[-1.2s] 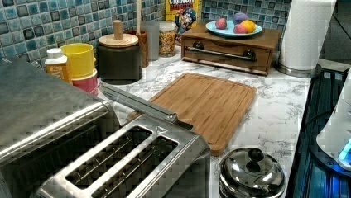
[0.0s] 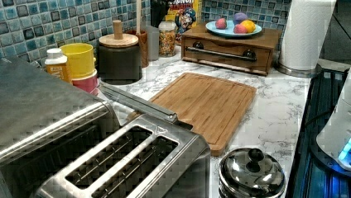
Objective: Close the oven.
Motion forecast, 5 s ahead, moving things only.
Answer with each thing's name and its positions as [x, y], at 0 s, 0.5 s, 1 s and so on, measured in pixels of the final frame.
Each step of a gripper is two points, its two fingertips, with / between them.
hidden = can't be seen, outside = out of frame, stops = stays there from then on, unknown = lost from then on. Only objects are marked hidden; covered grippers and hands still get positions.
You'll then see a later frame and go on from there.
black robot gripper: [154, 20]/[157, 21] [156, 46]/[159, 48] [148, 68]/[152, 71] [147, 96]/[151, 98] [139, 97]/[143, 100] [137, 97]/[140, 100] [133, 98]/[138, 100] [133, 95]/[137, 97] [132, 92]/[137, 95] [132, 90]/[136, 92] [131, 89]/[135, 91]

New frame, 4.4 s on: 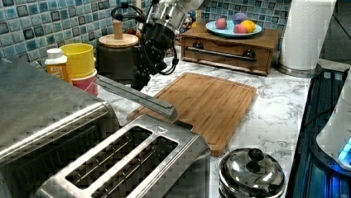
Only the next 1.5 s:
black robot gripper: [132, 90]/[137, 92] [131, 89]/[135, 92] [129, 88]/[134, 91] [128, 83]/[133, 85]

